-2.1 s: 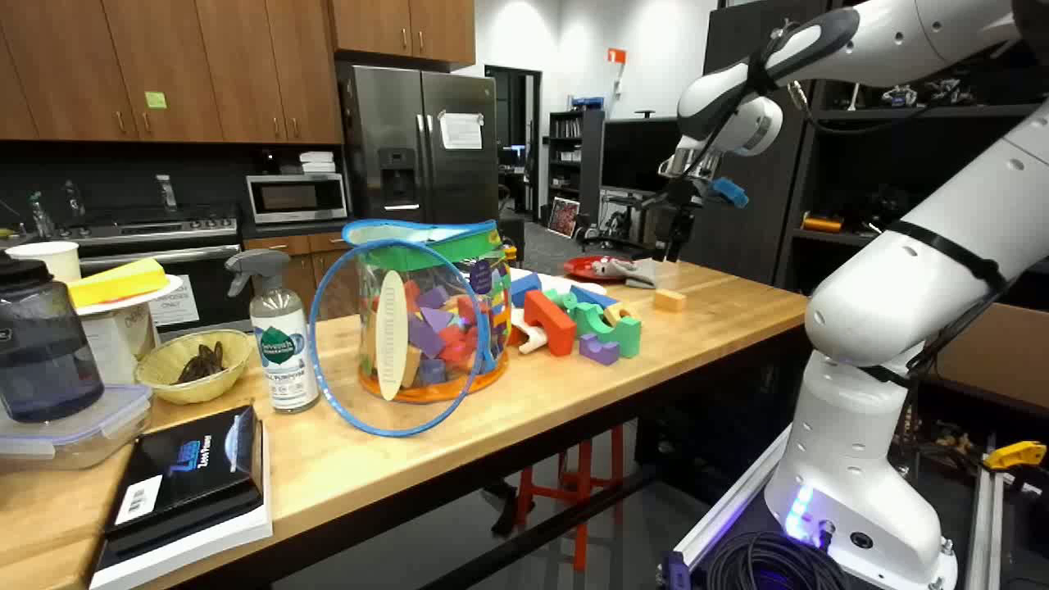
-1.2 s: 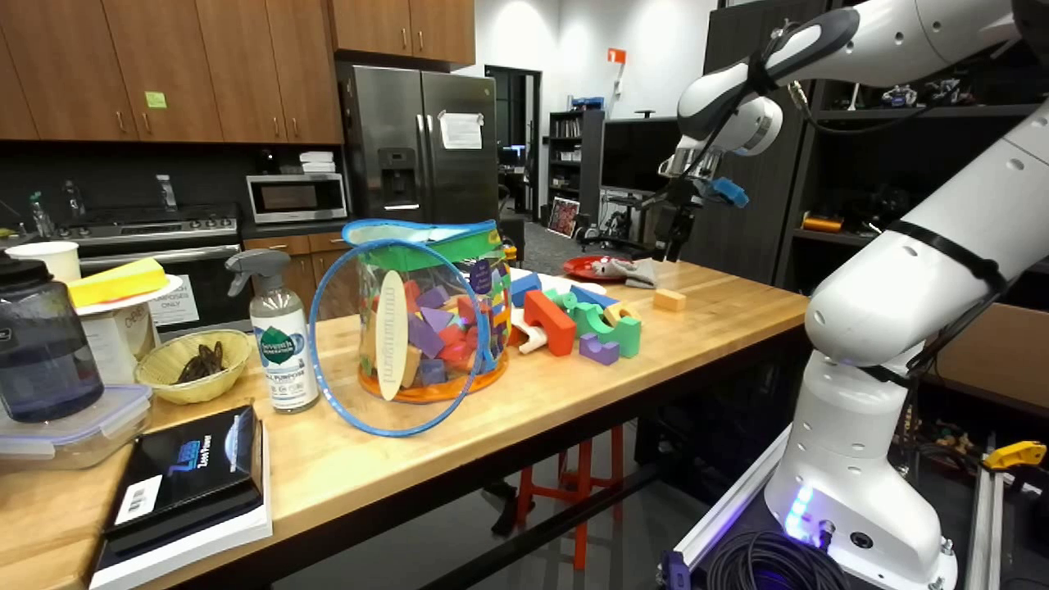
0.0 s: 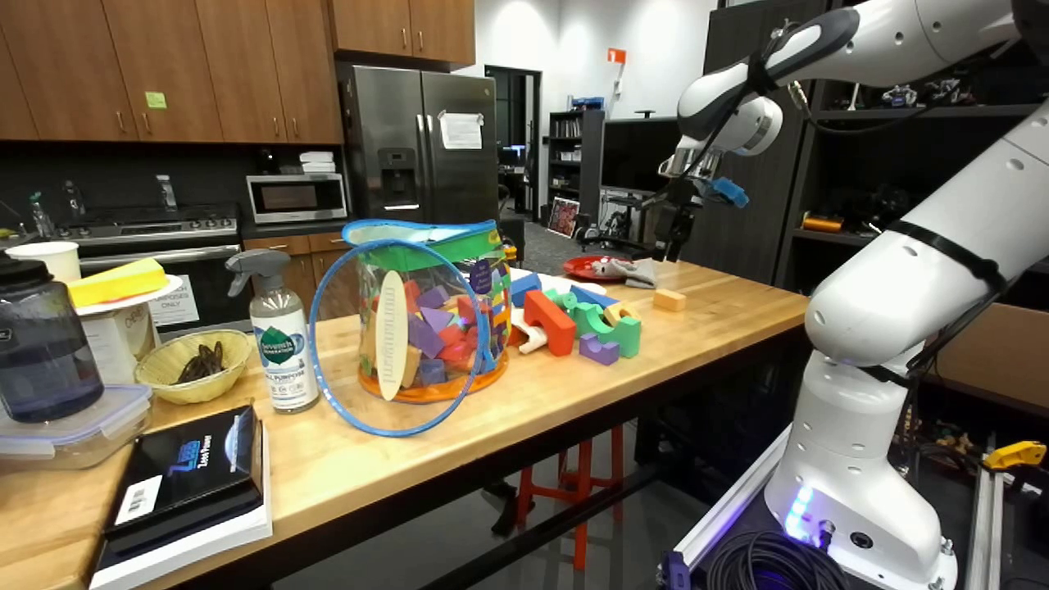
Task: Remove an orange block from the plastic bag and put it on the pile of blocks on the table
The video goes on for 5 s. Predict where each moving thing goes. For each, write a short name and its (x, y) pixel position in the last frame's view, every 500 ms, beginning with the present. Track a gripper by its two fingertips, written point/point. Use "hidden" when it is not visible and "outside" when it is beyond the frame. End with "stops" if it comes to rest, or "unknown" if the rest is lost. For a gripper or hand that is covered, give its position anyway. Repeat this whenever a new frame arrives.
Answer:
gripper: (670, 263)/(657, 263) (670, 263)/(657, 263) (670, 263)/(657, 263) (670, 263)/(657, 263) (670, 263)/(657, 263) (670, 263)/(657, 263) (670, 263)/(657, 263) (670, 263)/(657, 263) (660, 257)/(648, 259) (636, 244)/(625, 251) (619, 245)/(610, 253)

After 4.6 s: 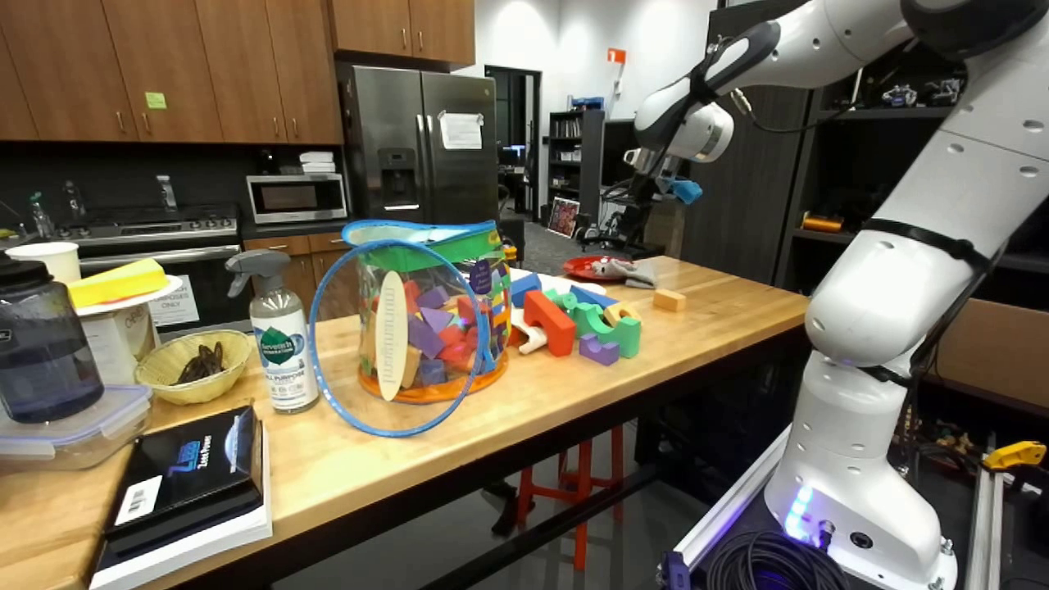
gripper: (630, 244)/(619, 251) (619, 245)/(610, 252) (619, 245)/(610, 252) (619, 245)/(610, 252) (605, 235)/(596, 242) (572, 206)/(566, 211) (532, 174)/(530, 180) (475, 169)/(475, 177) (460, 174)/(460, 183) stops

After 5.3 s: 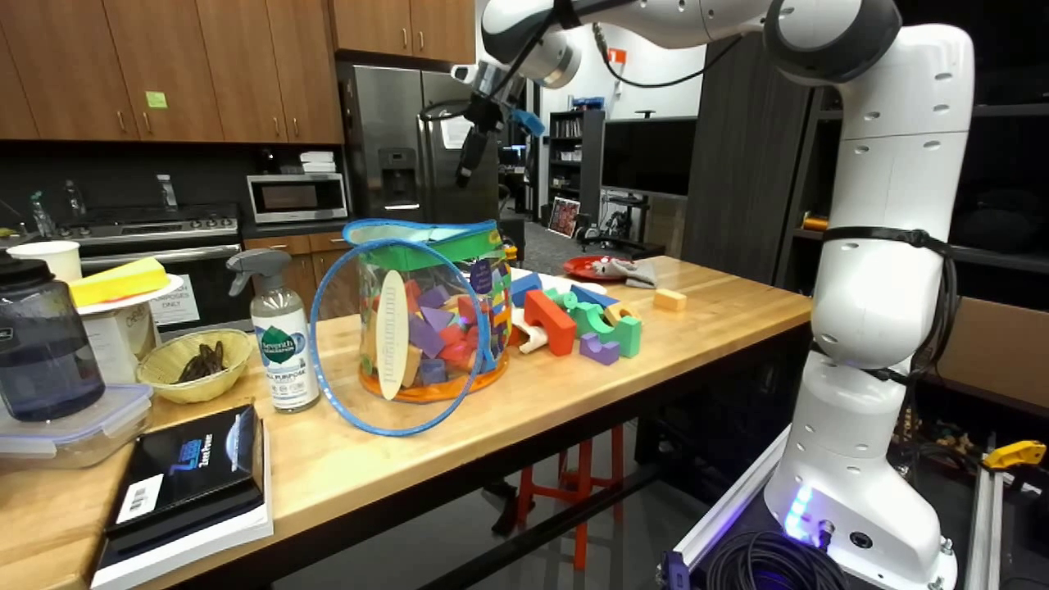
gripper: (459, 179)/(460, 188) (447, 176)/(454, 181) (416, 184)/(419, 190) (404, 205)/(389, 209) (419, 242)/(402, 247) (426, 253)/(410, 259) (426, 255)/(410, 262) (431, 261)/(418, 272) (429, 280)/(416, 293) (426, 283)/(414, 296) (416, 294)/(403, 309)

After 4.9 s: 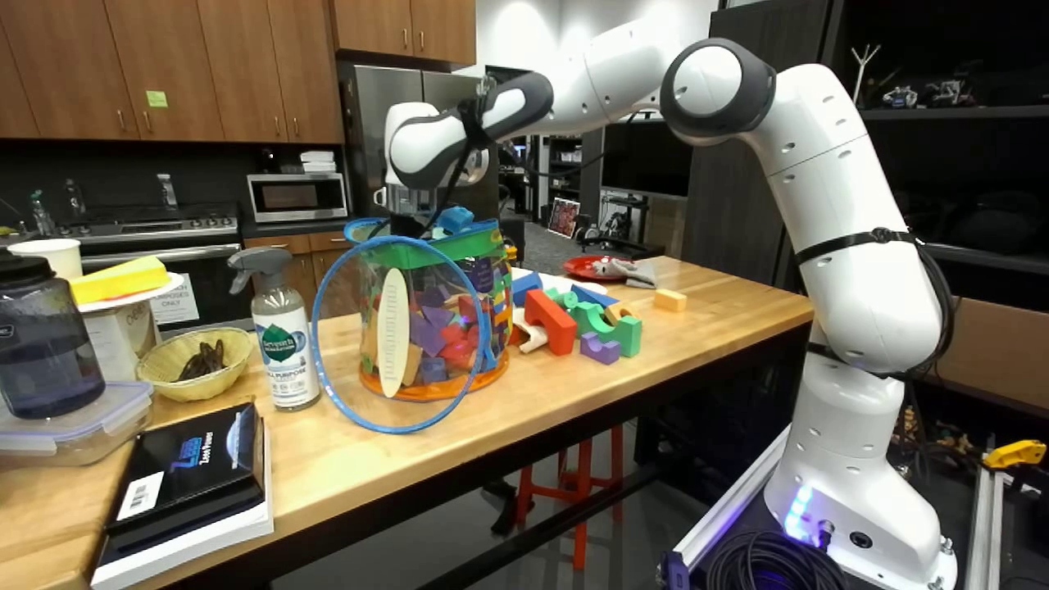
gripper: (419, 291)/(406, 305) (412, 292)/(398, 308) (418, 289)/(404, 308) (419, 294)/(404, 312) (419, 302)/(402, 318) (418, 307)/(403, 320) (414, 317)/(409, 322) (412, 319)/(411, 320) (414, 317)/(409, 322) (415, 312)/(406, 321) (410, 293)/(393, 309)

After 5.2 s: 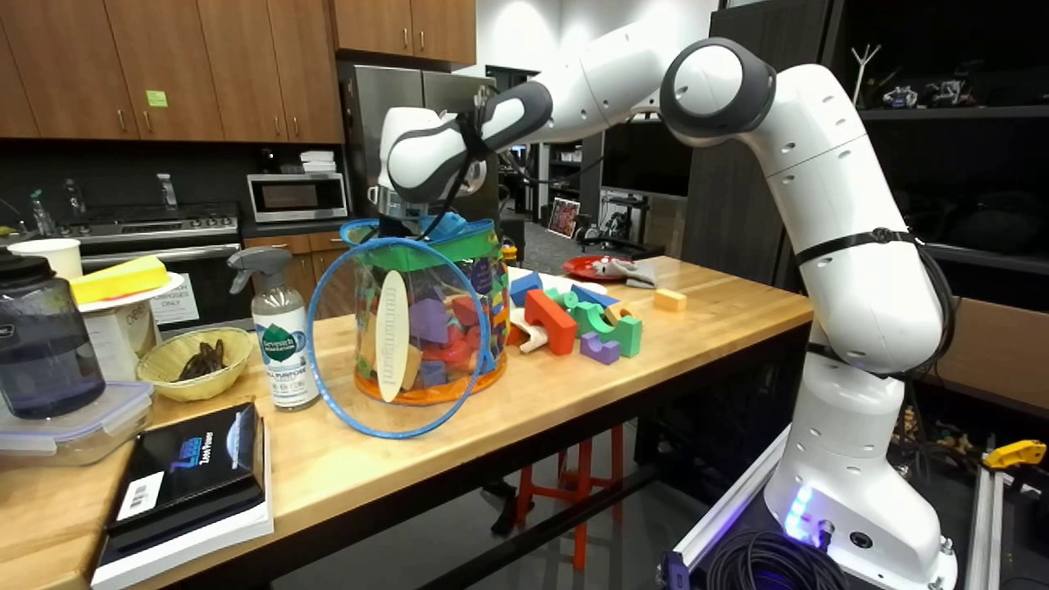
orange foam block: hidden hidden hidden hidden (384, 311) (384, 311) (385, 309) (385, 297) (385, 281) (396, 256) (413, 223)
gripper: (403, 290)/(385, 306) (396, 298)/(376, 314) (395, 301)/(376, 316) (392, 313)/(382, 321) (392, 315)/(383, 322) (392, 316)/(384, 322) (393, 313)/(385, 320) (396, 306)/(389, 313) (402, 283)/(396, 289) (419, 249)/(414, 255) (437, 210)/(431, 214)

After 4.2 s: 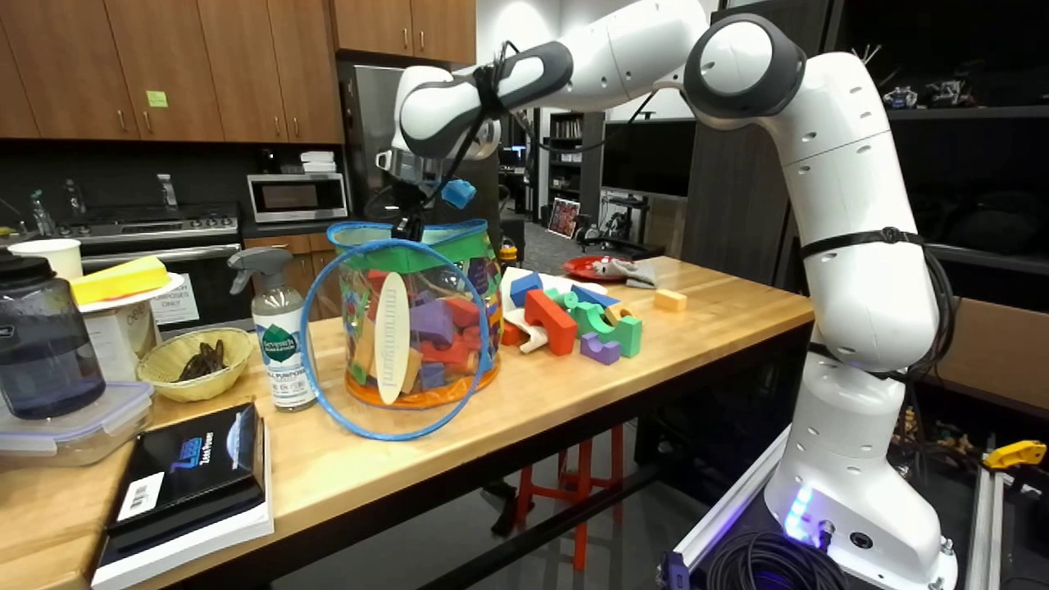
orange foam block: (385, 275) (403, 243) (420, 211) (438, 180) (474, 178) (509, 178) (552, 215) (559, 246) (557, 271) (544, 291) (531, 309)
gripper: (408, 270)/(402, 276) (428, 234)/(423, 239) (442, 195)/(436, 198) (453, 175)/(447, 177) (477, 171)/(469, 172) (524, 176)/(515, 175) (567, 211)/(557, 210) (583, 252)/(571, 251) (572, 270)/(559, 270) (565, 278)/(550, 278) (566, 278)/(547, 279)

